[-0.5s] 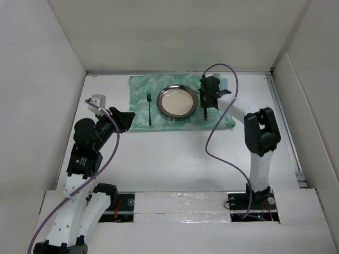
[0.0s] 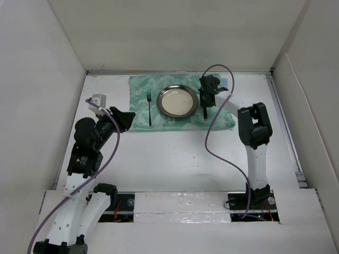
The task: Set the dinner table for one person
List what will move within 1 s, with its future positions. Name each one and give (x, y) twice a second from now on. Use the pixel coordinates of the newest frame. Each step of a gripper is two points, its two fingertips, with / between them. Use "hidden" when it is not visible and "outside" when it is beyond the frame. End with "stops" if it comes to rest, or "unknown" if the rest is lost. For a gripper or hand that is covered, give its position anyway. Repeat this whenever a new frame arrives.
robot's left gripper: (128, 112)/(134, 112) (127, 112)/(134, 112) (121, 112)/(134, 112)
robot's right gripper: (205, 106)/(206, 105) (201, 105)/(211, 105) (220, 94)/(239, 93)

